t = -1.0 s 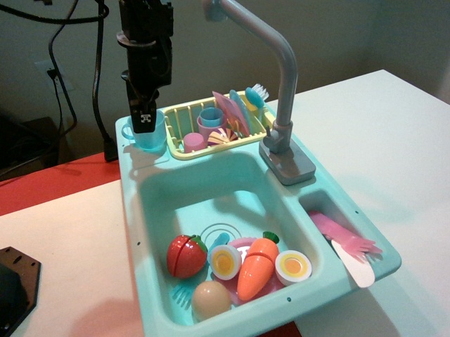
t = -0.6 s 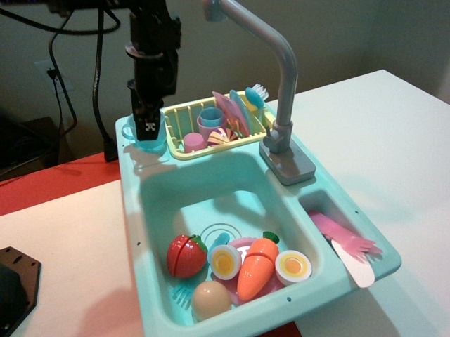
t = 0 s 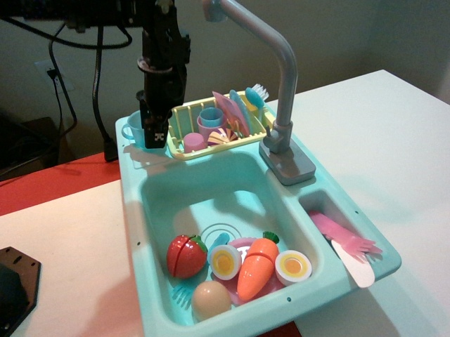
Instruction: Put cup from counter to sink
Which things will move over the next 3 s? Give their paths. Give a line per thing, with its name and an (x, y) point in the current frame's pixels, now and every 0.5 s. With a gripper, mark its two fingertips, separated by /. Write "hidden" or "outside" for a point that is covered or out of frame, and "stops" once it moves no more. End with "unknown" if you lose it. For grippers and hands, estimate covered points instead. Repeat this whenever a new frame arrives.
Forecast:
light blue cup: (147, 131) (147, 131) (146, 128) (177, 121) (205, 131) (222, 164) (231, 184)
black robot gripper: (155, 147)/(156, 126) (153, 149)/(154, 131) (150, 148)/(151, 137) (180, 143)/(181, 132) (207, 157)/(209, 145) (225, 189)/(226, 177) (233, 209)/(233, 194)

